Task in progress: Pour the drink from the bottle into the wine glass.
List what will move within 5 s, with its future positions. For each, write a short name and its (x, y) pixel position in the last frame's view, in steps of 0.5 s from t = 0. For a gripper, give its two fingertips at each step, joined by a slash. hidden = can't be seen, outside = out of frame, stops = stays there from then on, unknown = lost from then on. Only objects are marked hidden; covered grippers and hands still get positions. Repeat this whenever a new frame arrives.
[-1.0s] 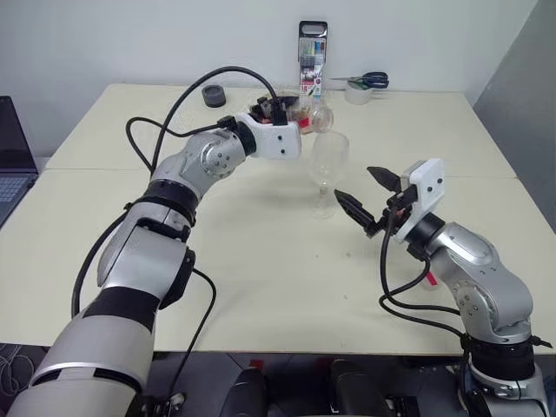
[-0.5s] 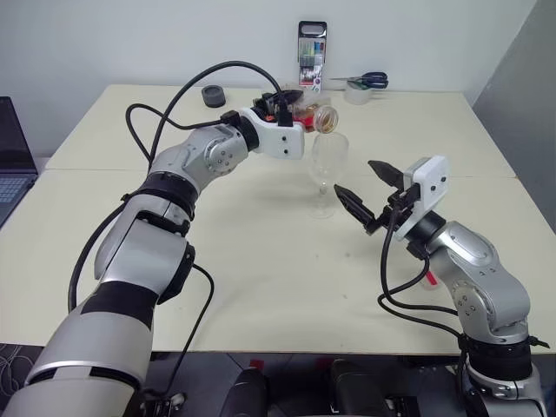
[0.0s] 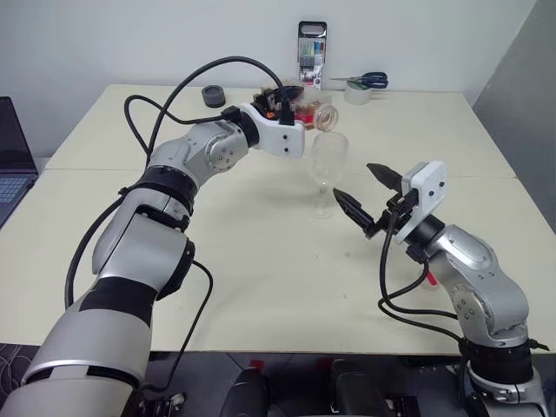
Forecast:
clear plastic drink bottle: (290, 105) (289, 102) (290, 102) (290, 103) (288, 96) (287, 95) (285, 92) (285, 92) (285, 92) (282, 103) (259, 121)
left gripper: (304, 89)/(296, 120) (302, 86)/(295, 117) (303, 87)/(296, 118) (304, 89)/(296, 120) (302, 81)/(295, 112) (301, 80)/(293, 111) (299, 78)/(291, 109) (298, 78)/(291, 109) (298, 78)/(291, 109) (292, 85)/(289, 117) (269, 111)/(250, 125)
right gripper: (366, 164)/(333, 188) (383, 162)/(349, 188) (383, 164)/(350, 191) (383, 166)/(350, 194) (379, 168)/(347, 195) (378, 168)/(347, 195) (378, 169)/(347, 196) (378, 169)/(347, 197) (378, 169)/(347, 197) (378, 167)/(346, 195) (355, 174)/(326, 206)

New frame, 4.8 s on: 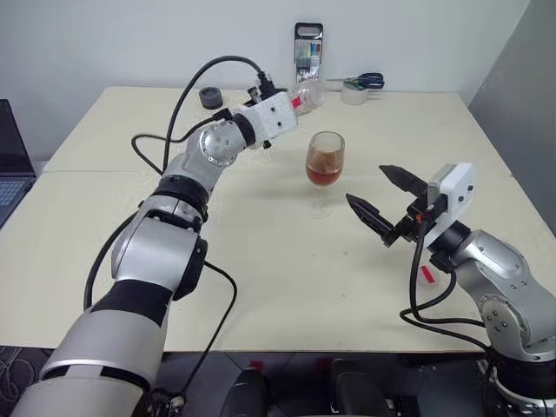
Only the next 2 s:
clear plastic drink bottle: (281, 112) (230, 137) (200, 171) stops
left gripper: (288, 90)/(287, 123) (243, 139)/(206, 135) (213, 170)/(176, 171) (217, 178)/(175, 177) (221, 195)/(169, 188)
right gripper: (378, 166)/(346, 194) (326, 184)/(301, 221) (299, 190)/(277, 226) (303, 185)/(279, 219) (315, 197)/(292, 228)

